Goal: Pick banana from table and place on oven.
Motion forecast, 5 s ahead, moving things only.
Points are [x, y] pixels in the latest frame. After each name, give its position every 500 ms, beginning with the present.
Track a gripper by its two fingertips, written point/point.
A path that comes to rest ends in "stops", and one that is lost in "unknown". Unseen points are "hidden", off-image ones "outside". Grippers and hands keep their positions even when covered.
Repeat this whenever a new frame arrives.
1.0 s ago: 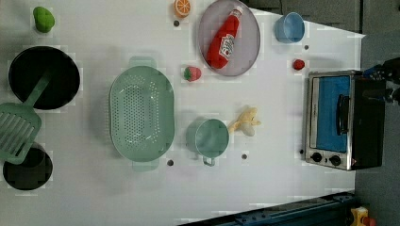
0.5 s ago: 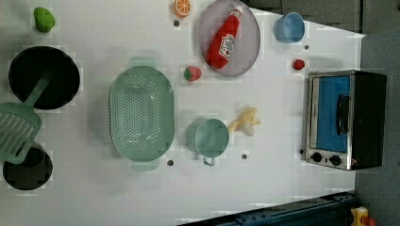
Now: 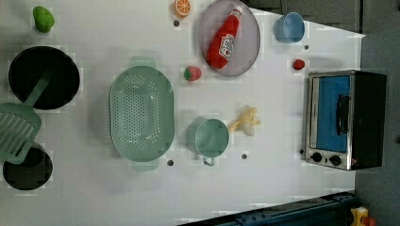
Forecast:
peeled toy banana: [246, 121] [246, 121] [246, 121] [246, 121] [245, 123] [245, 123] [250, 114] [308, 107] [366, 111] [389, 111] [394, 119]
black two-finger gripper: outside [284, 124]/[304, 143] [269, 120]/[288, 137] [247, 116]/[264, 133] [238, 121]/[252, 135] [237, 124]/[249, 130] [244, 115]/[255, 122] [301, 106]/[314, 116] [362, 109]/[377, 120] [383, 105]/[398, 116] outside

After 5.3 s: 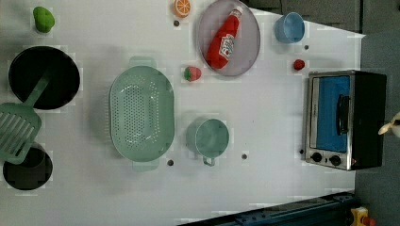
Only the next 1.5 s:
peeled toy banana: [397, 124] [388, 124] [375, 126] [374, 124]

